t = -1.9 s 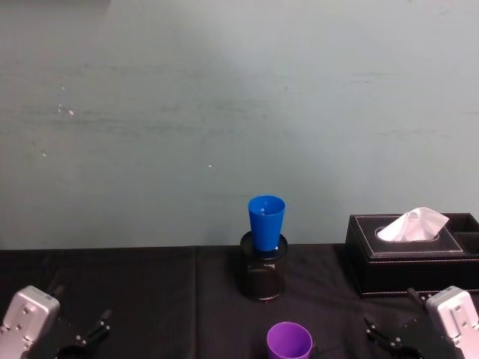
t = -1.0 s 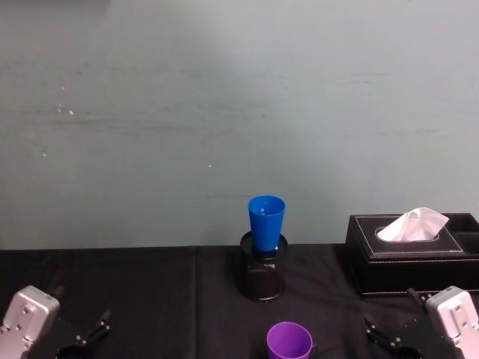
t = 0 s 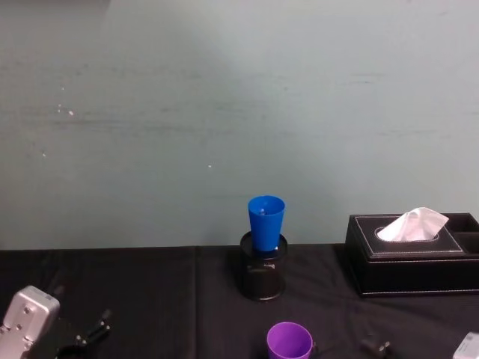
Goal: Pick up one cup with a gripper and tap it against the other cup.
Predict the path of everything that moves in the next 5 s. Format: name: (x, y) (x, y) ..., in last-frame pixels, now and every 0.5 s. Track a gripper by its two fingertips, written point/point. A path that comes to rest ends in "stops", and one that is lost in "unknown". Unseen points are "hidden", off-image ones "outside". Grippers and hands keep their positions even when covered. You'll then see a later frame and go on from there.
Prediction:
purple plastic cup: (288, 355) (288, 355) (288, 355) (288, 354) (288, 354) (288, 354) (288, 354) (289, 353) (287, 328) (285, 299) (285, 286)
right gripper: (337, 358)/(364, 343) (301, 358)/(326, 351) (284, 358)/(311, 340) (277, 358)/(305, 332) (269, 358)/(299, 324) (269, 357)/(295, 328) (269, 356)/(293, 330) (270, 356)/(294, 329) (269, 331)/(292, 303) (267, 300)/(290, 272) (268, 287)/(290, 260)

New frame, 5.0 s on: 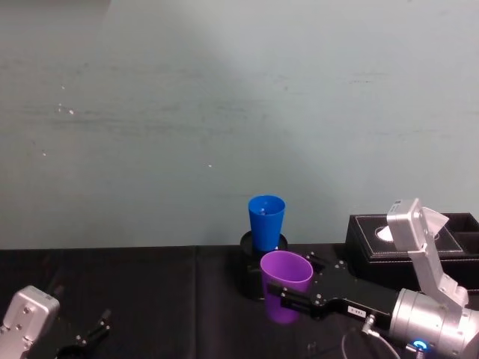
purple plastic cup: (285, 286) (286, 288) (286, 288) (286, 287) (286, 287) (286, 287) (286, 287) (286, 287) (286, 287) (286, 287) (278, 279)

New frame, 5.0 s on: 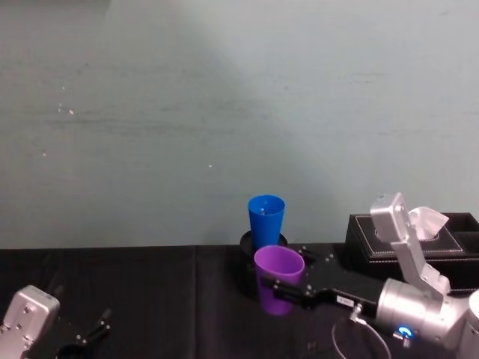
purple plastic cup: (278, 279) (275, 263) (273, 250) (273, 242) (273, 237) (273, 233) stops
right gripper: (262, 280)/(284, 253) (259, 263)/(281, 238) (258, 249)/(279, 227) (255, 238)/(277, 219) (255, 232)/(276, 214) (255, 228)/(277, 210) stops

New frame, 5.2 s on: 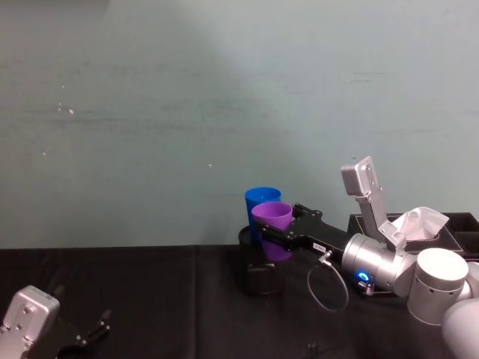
purple plastic cup: (273, 230) (273, 230) (273, 231) (272, 231) (272, 243) (277, 258) (283, 275) (290, 316) (289, 345) (287, 349) (289, 351)
right gripper: (256, 224)/(277, 208) (256, 224)/(277, 208) (255, 225)/(277, 208) (254, 225)/(276, 209) (254, 237)/(277, 219) (259, 253)/(283, 233) (266, 271)/(292, 248) (272, 313)/(297, 288) (271, 344)/(295, 319) (269, 350)/(293, 323) (269, 350)/(295, 321)

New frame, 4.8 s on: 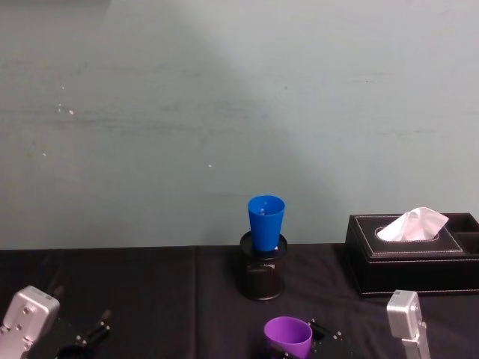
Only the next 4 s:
right gripper: (269, 349)/(293, 322) (268, 352)/(296, 319) (268, 352)/(296, 319) (277, 325)/(308, 292) (309, 309)/(347, 289) (342, 293)/(386, 286) (355, 287)/(402, 285) stops

